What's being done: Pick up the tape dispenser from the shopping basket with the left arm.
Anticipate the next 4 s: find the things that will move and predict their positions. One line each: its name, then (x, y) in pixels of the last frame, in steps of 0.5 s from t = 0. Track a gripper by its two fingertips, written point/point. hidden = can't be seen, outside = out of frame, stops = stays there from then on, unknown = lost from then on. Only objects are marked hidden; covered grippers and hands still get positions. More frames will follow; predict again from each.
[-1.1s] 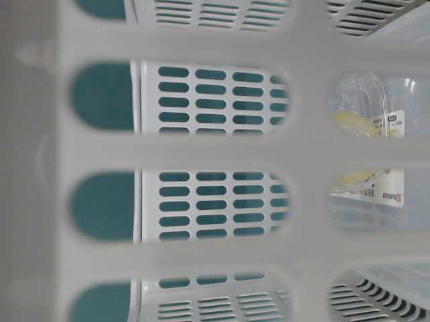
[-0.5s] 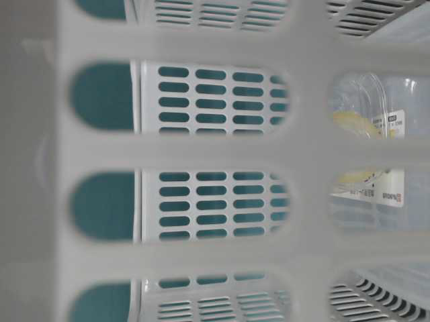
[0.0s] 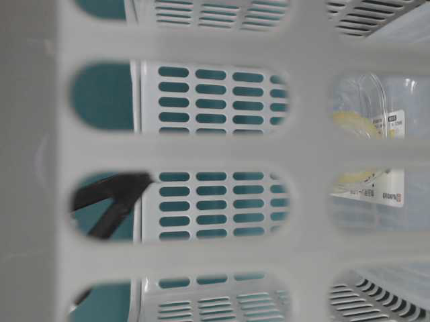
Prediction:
clear tape dispenser with yellow tape: (344, 133) (344, 133) (345, 132) (71, 131) hidden (45, 134) (48, 134) (54, 135) (60, 136)
black and white robot gripper: (153, 180)/(144, 176) (255, 183)/(176, 162) (321, 156)/(310, 146) (47, 154)/(37, 145) outside (21, 157)/(12, 148) (24, 157)/(15, 148) (29, 158)/(20, 148) (36, 159)/(27, 150)

